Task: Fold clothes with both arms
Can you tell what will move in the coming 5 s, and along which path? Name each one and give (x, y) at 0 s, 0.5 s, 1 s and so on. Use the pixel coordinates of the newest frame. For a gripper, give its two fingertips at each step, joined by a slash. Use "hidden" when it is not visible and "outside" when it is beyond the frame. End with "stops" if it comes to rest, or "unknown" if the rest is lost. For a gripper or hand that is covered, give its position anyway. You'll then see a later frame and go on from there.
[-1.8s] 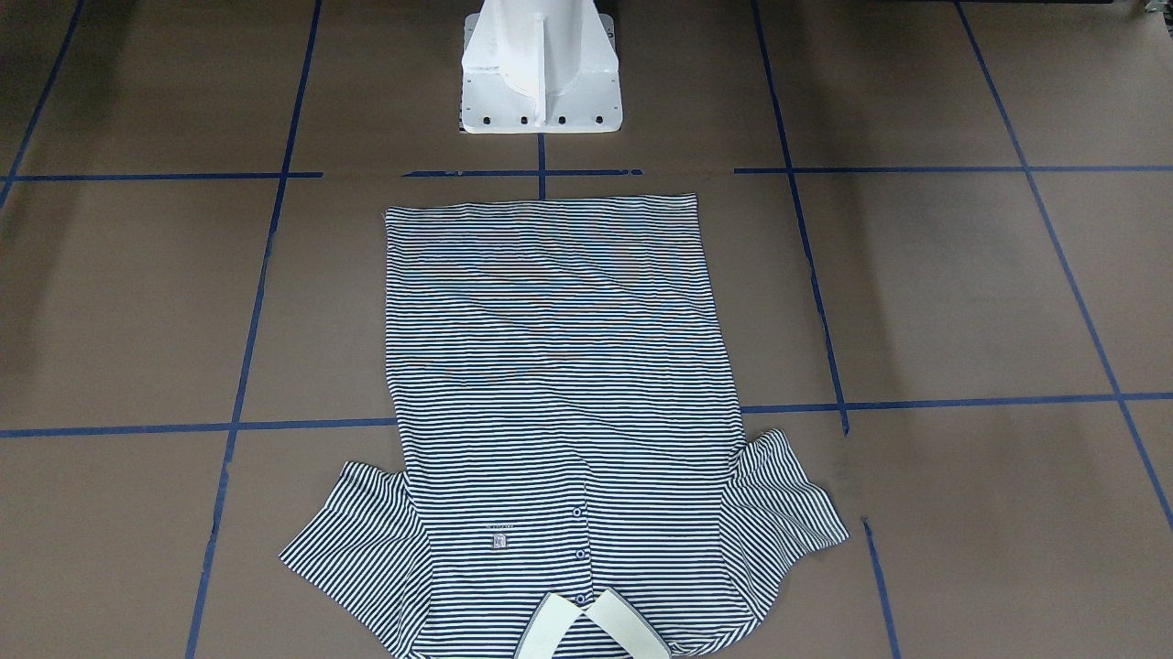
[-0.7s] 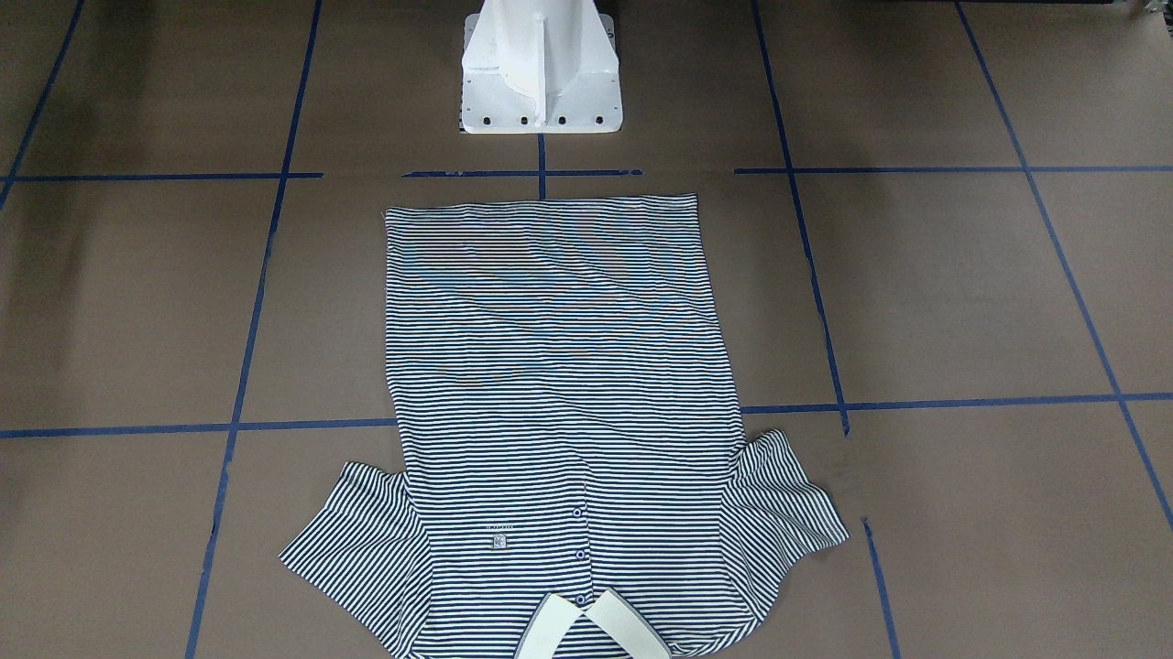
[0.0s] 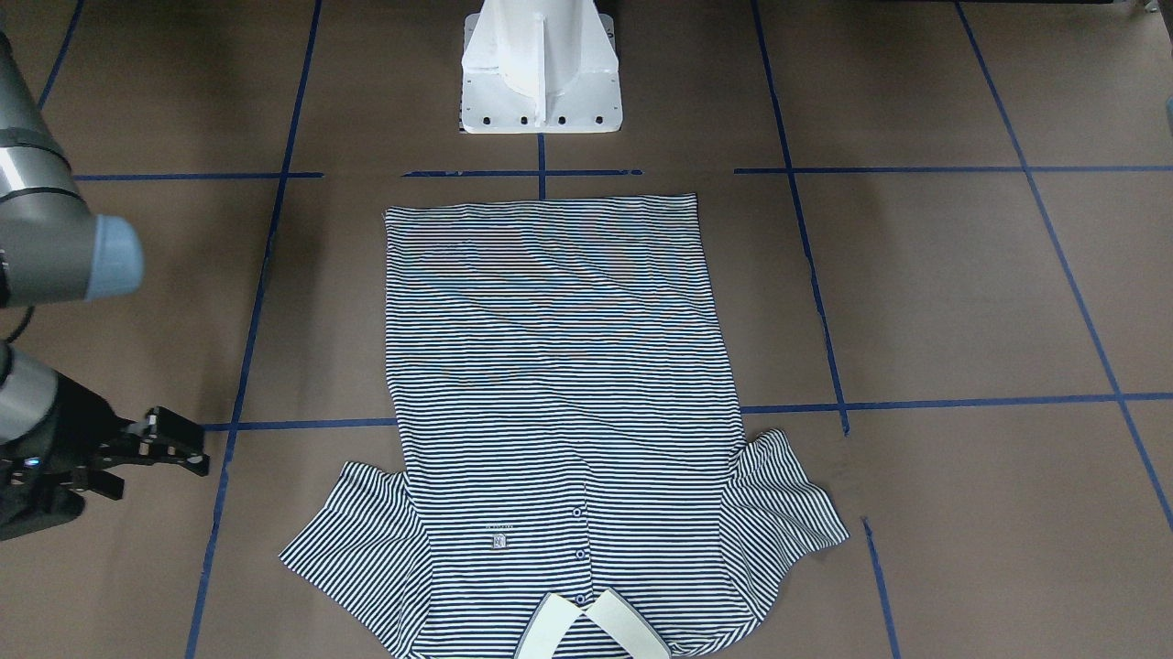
robot's left gripper: outside outside/(1166, 357) outside/(1165, 358) outside/(1165, 358) outside/(1164, 358) outside/(1164, 360) stops
robot's right gripper: (194, 469)/(114, 492) (303, 510)/(226, 529) (323, 527)/(247, 543) (321, 538)/(257, 551) (321, 548)/(262, 559) (305, 557)/(295, 559) (320, 556)/(320, 556) (374, 505)/(373, 505) (449, 499)/(449, 499) (511, 521)/(511, 521) (506, 533)/(506, 533)

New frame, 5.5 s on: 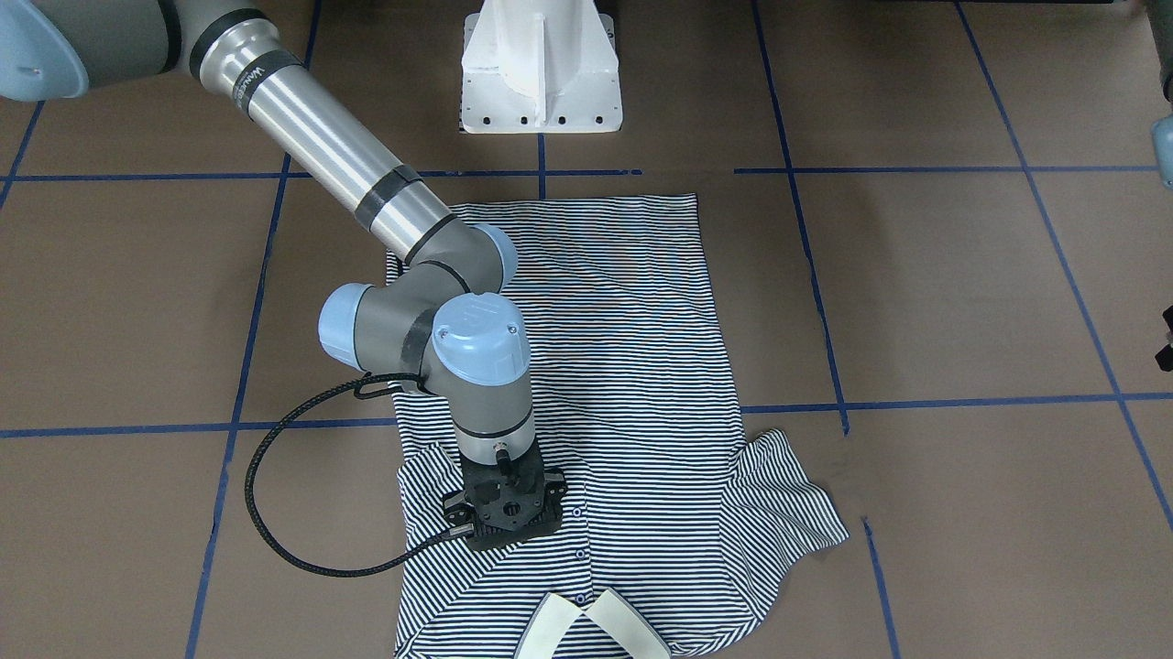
robot's left gripper: outside/(1167, 369) outside/(1116, 402) (1014, 471)/(936, 469) (938, 497)/(870, 514) (900, 527)/(836, 550) (890, 546)/(826, 570) (879, 542)/(817, 563) (876, 536)/(817, 555) (868, 532)/(810, 550) (859, 530)/(806, 546) (846, 532)/(808, 544)
robot's right gripper: (521, 541)/(506, 545) (558, 502)/(492, 514) (466, 429)/(382, 433) (363, 382)/(277, 393) (316, 380)/(225, 395) (306, 381)/(215, 397) (313, 382)/(222, 398) stops

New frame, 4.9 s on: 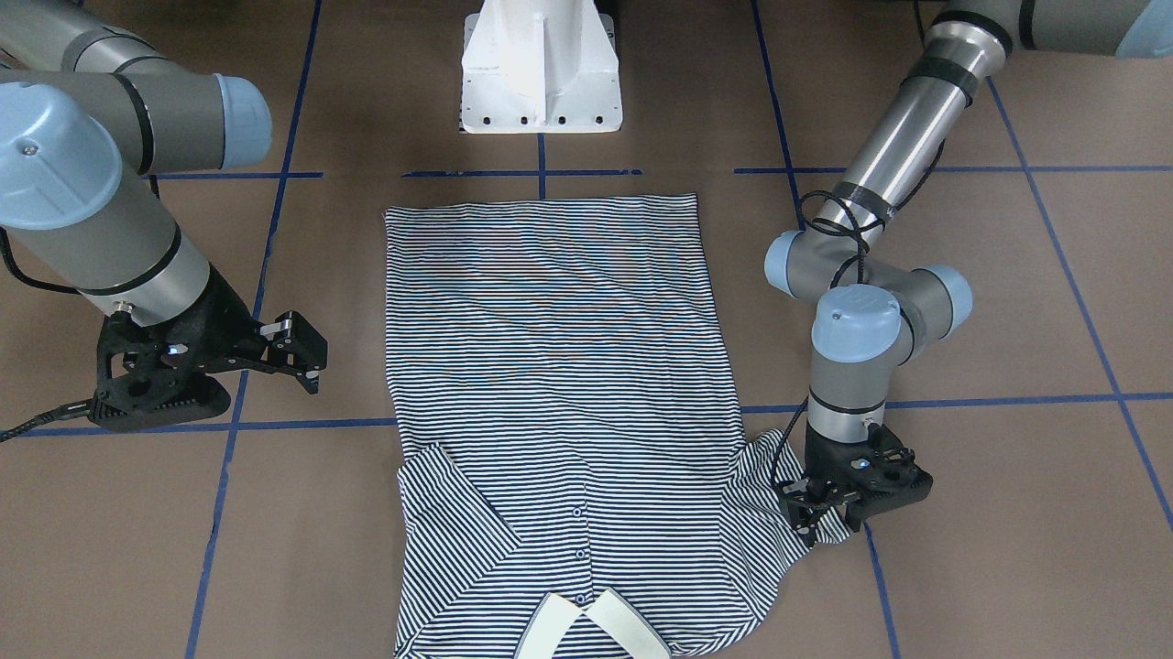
robot's left gripper: (850, 531)/(806, 544) (820, 533)/(817, 534) (789, 516)/(786, 517) (700, 535)/(698, 537) (678, 540)/(656, 553) (686, 517)/(623, 540) (738, 428)/(670, 438) (769, 338)/(700, 342) (770, 319)/(702, 322) stops
robot's right gripper: (313, 388)/(223, 403) (311, 390)/(221, 405) (308, 398)/(219, 413) (305, 402)/(217, 419) (303, 404)/(216, 421) (304, 405)/(218, 421) (319, 340)/(240, 351) (394, 260)/(327, 265) (429, 216)/(369, 219) stops

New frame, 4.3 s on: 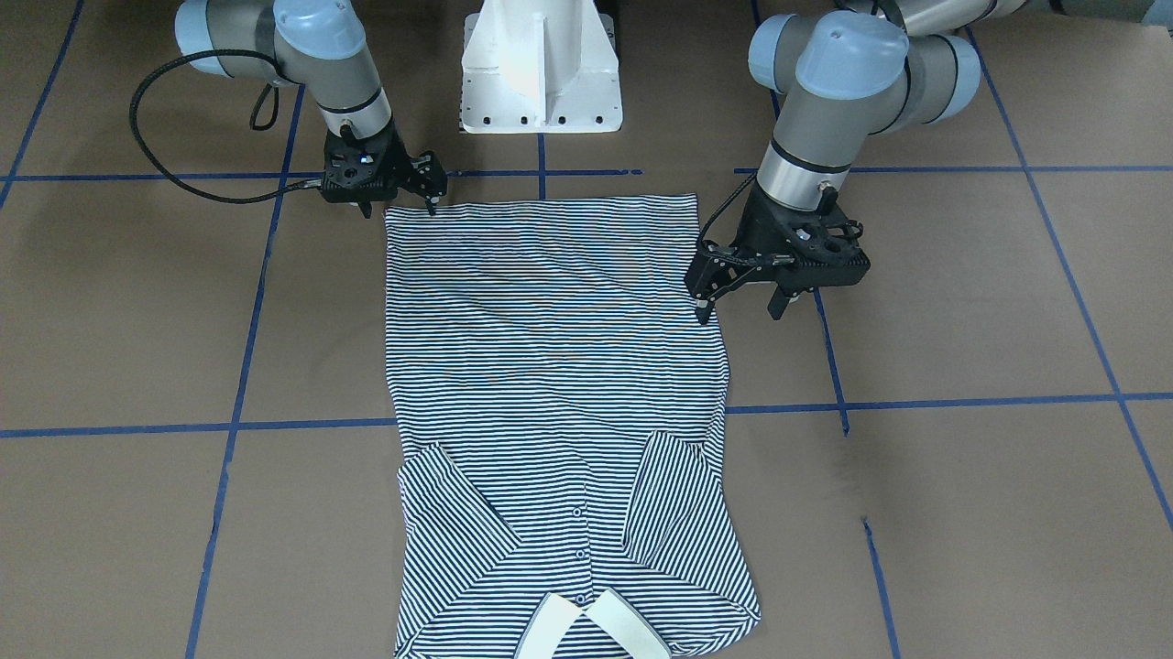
robot's left gripper: (769, 318)/(701, 322) (762, 317)/(695, 320) (760, 313)/(692, 316) (758, 312)/(691, 314) (758, 312)/(690, 314) (752, 267)/(695, 278) (698, 191)/(651, 208) (690, 184)/(646, 202) (691, 190)/(651, 207) (689, 195)/(659, 208) (672, 199)/(671, 199)
robot's right gripper: (431, 216)/(373, 218) (428, 215)/(370, 216) (422, 220)/(371, 220) (409, 227)/(380, 227) (395, 225)/(394, 225) (405, 215)/(403, 215) stops

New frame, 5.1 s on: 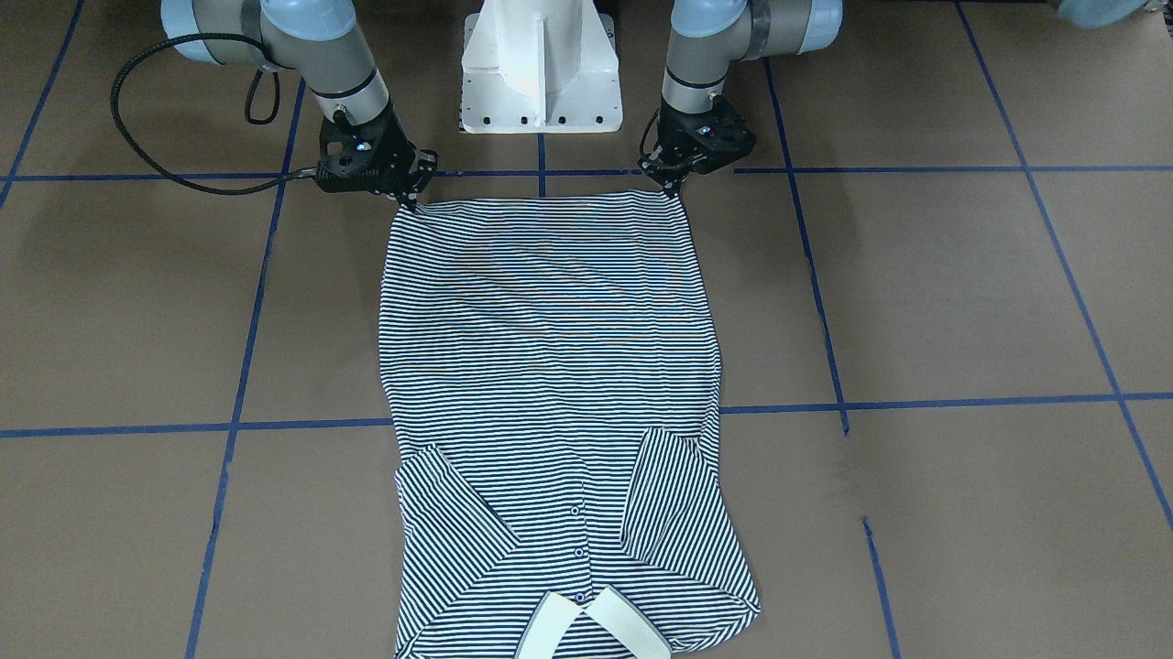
striped polo shirt with white collar: (559, 434) (557, 392) (556, 350) (558, 350) (562, 377) (567, 405) (568, 423) (568, 429) stops
robot's left gripper: (670, 197)/(669, 197) (665, 158)/(664, 158) (674, 88)/(673, 88) (676, 92)/(674, 92) (699, 195)/(698, 195) (751, 313)/(750, 314) (773, 416)/(772, 417) (779, 452)/(778, 452) (774, 460)/(774, 460) (756, 455)/(755, 456) (765, 441)/(732, 457)
robot's right gripper: (411, 210)/(410, 210) (411, 176)/(410, 176) (409, 110)/(408, 110) (406, 149)/(405, 150) (402, 248)/(401, 248) (390, 354)/(388, 355) (401, 441)/(400, 441) (399, 496)/(397, 497) (407, 510)/(405, 510) (415, 504)/(412, 504) (433, 495)/(385, 500)

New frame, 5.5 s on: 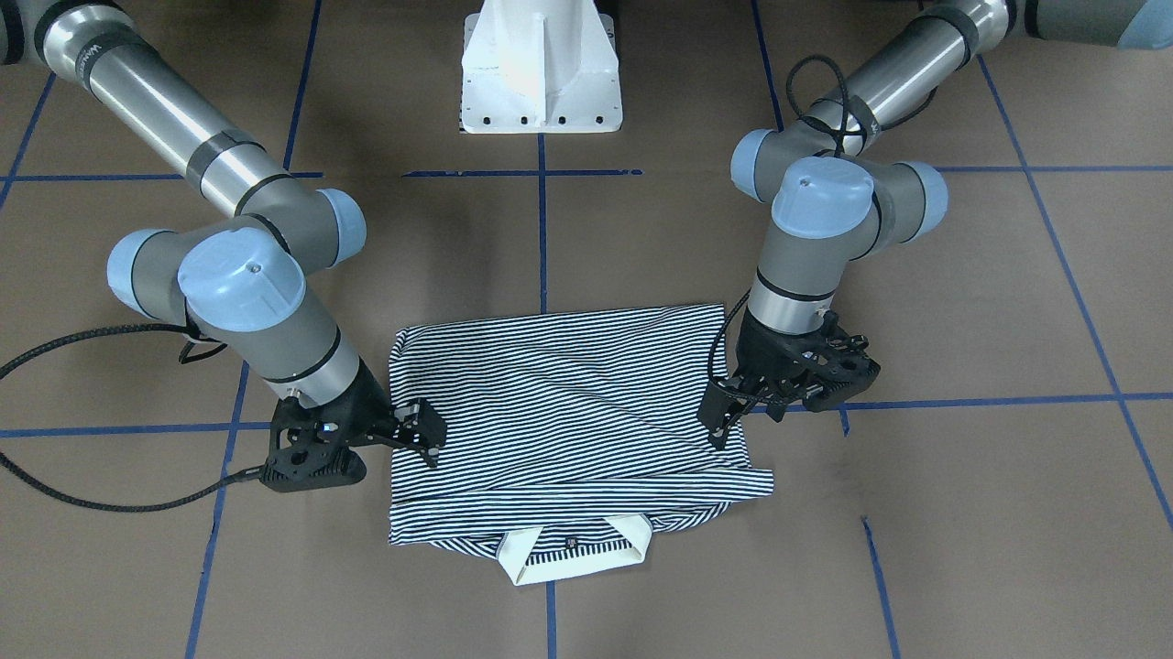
striped polo shirt with white collar: (570, 436) (570, 436) (570, 436) (563, 429) (551, 418) (540, 407) (486, 333) (434, 262) stops
robot's left gripper: (764, 411)/(708, 435) (756, 399)/(699, 422) (752, 397)/(695, 419) (752, 396)/(695, 419) (749, 396)/(691, 418) (750, 395)/(692, 416) (743, 386)/(685, 405) (677, 286)/(622, 304) (622, 213)/(578, 235) (617, 217)/(582, 236) (599, 230)/(598, 231)
robot's right gripper: (431, 414)/(364, 422) (435, 345)/(371, 349) (436, 338)/(383, 341) (410, 347)/(404, 348) (397, 336)/(397, 336) (362, 222)/(362, 222) (341, 124)/(335, 126) (377, 127)/(331, 143) (392, 148)/(333, 169) stops

